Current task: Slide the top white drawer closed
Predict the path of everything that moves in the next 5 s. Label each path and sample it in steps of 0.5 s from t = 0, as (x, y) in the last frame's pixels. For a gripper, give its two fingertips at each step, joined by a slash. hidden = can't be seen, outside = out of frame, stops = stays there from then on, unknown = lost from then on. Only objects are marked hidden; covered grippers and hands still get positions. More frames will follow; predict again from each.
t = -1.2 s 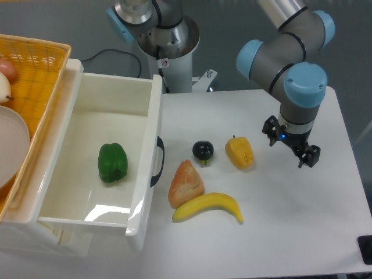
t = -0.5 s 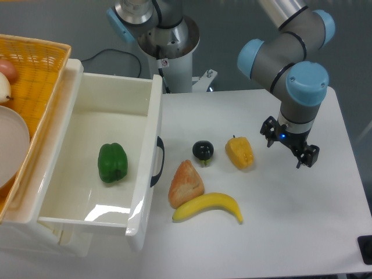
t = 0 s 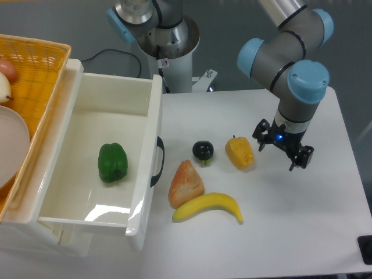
white drawer with black handle: (105, 158) (105, 158) (105, 158) (105, 158) (105, 158) (105, 158) (105, 158) (101, 157) (98, 156) (93, 155) (86, 155)
green bell pepper: (112, 163) (112, 163) (112, 163) (112, 163) (112, 163) (112, 163) (112, 163) (109, 162) (105, 161) (99, 160) (90, 159)
gripper: (291, 168)/(262, 150) (258, 172)/(251, 168) (225, 175)/(223, 174) (201, 164)/(201, 164) (181, 163)/(181, 163) (176, 162)/(176, 162) (169, 160)/(169, 160) (161, 158)/(161, 158) (159, 156)/(159, 156) (154, 154)/(154, 154) (145, 153)/(145, 153)

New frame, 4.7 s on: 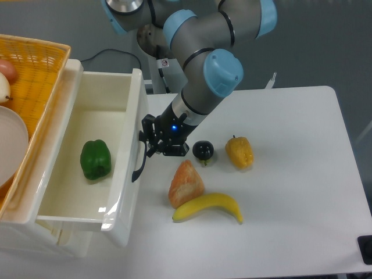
white drawer with black handle: (90, 155) (83, 154) (77, 154) (69, 153) (61, 152) (53, 152) (50, 152) (46, 152) (42, 152) stops
green bell pepper: (95, 159) (86, 159) (77, 158) (69, 158) (58, 157) (48, 156) hidden hidden hidden hidden hidden
gripper: (150, 154)/(150, 154) (140, 153)/(140, 153) (132, 153)/(132, 153) (122, 152)/(122, 151) (111, 150)/(111, 150) (102, 149)/(102, 149) (98, 149)/(97, 149) (94, 150)/(94, 150) (90, 150)/(90, 150) (107, 158)/(98, 149) (167, 170)/(138, 149)

